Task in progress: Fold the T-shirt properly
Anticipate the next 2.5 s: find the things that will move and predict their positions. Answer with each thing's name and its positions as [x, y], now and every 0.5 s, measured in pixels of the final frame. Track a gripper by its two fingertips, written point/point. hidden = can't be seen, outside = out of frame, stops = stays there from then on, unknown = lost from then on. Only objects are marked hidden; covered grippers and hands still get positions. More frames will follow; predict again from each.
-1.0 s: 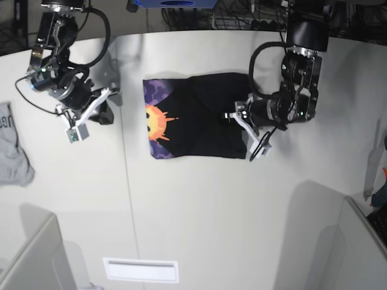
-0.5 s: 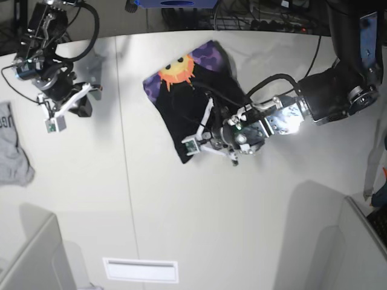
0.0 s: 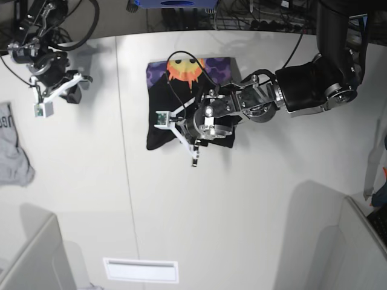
robot's left gripper: [186, 130]/[187, 125] [181, 126]/[182, 121] [179, 158]/[181, 132] [231, 195]/[231, 195] [291, 131]/[291, 131] [309, 26]/[309, 26]
robot's right gripper: [75, 106]/[75, 106] [77, 107]/[77, 107] [77, 107]/[77, 107] [74, 93]/[73, 93] [66, 63]/[66, 63] outside

